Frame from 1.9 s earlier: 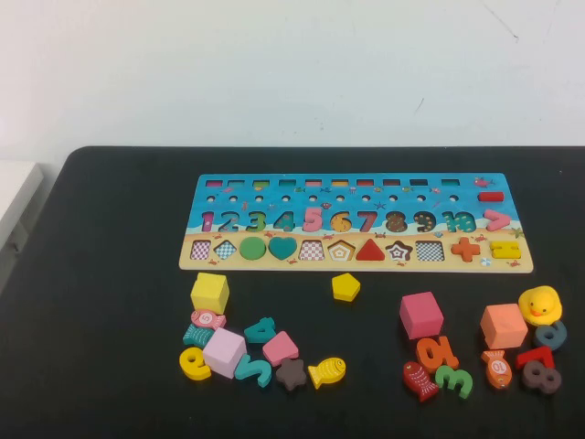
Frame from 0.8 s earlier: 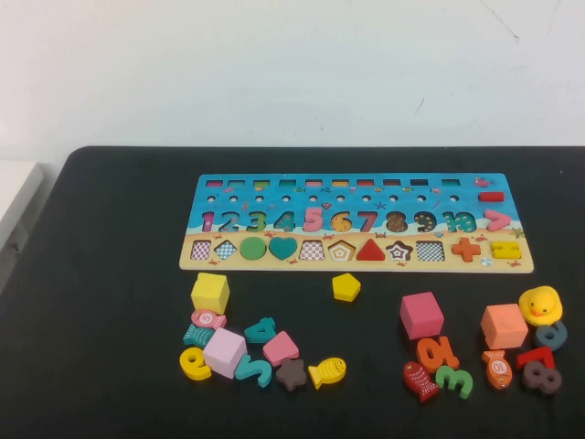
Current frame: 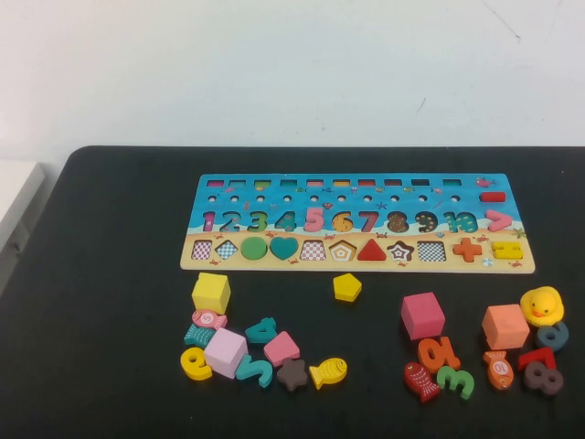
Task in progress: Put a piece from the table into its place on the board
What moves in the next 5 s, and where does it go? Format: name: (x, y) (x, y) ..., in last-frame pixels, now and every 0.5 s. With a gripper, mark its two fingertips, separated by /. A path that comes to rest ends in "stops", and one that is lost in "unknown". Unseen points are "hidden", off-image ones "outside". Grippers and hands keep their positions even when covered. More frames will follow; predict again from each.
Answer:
yellow pentagon piece: (346, 287) (346, 287) (346, 287) (346, 287) (346, 287) (346, 288) (340, 271) (349, 250) (348, 247) (342, 249) (342, 249)
robot's right gripper: outside outside (576, 257)/(578, 257) (363, 302)/(364, 302) (327, 273)/(359, 266) (327, 288)/(360, 282) (329, 281)/(357, 275) (336, 239)/(361, 227) (329, 247)/(353, 236) stops

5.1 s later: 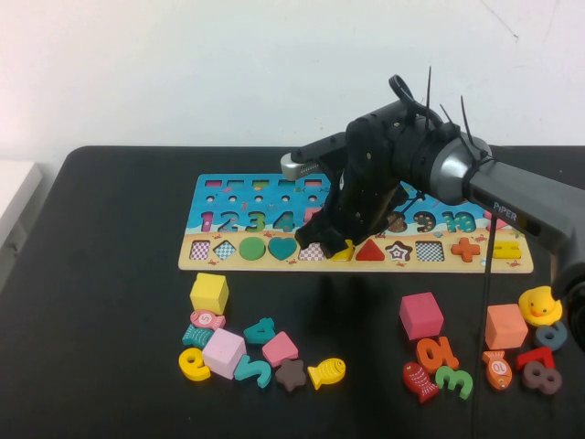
robot's right gripper: (329, 250)/(353, 239) (333, 253)/(357, 242) (330, 254)/(359, 241) (324, 237)/(357, 224) (330, 120)/(336, 115) (463, 33)/(465, 32) (561, 193)/(563, 191) (582, 386)/(583, 386) outside outside outside

